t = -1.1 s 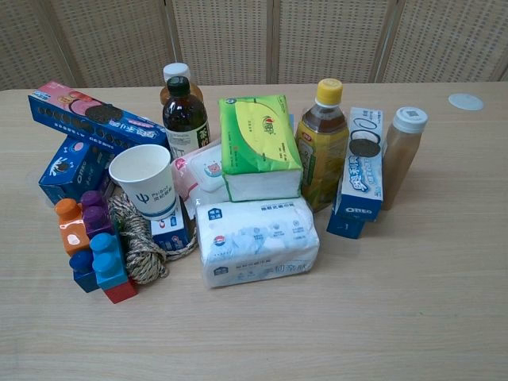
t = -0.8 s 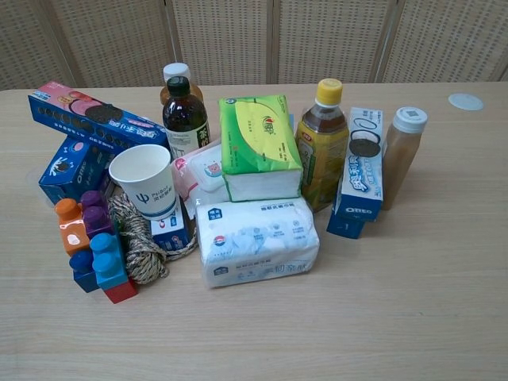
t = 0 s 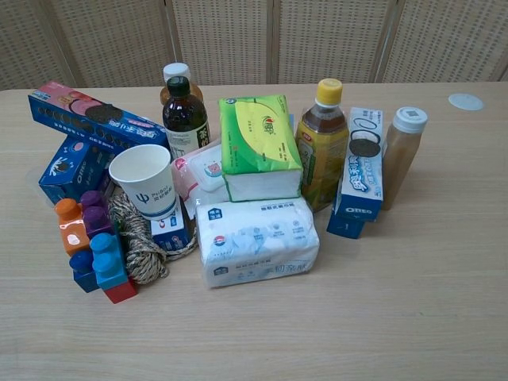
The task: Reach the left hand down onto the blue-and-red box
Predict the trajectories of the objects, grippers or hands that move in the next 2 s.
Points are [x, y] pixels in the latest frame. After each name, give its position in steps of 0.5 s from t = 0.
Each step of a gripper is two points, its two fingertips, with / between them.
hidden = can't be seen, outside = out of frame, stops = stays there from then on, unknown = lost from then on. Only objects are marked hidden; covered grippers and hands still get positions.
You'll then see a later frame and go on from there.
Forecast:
left gripper: outside [62, 111]/[100, 35] [81, 139]/[115, 72] [83, 146]/[108, 93] [86, 141]/[98, 103]

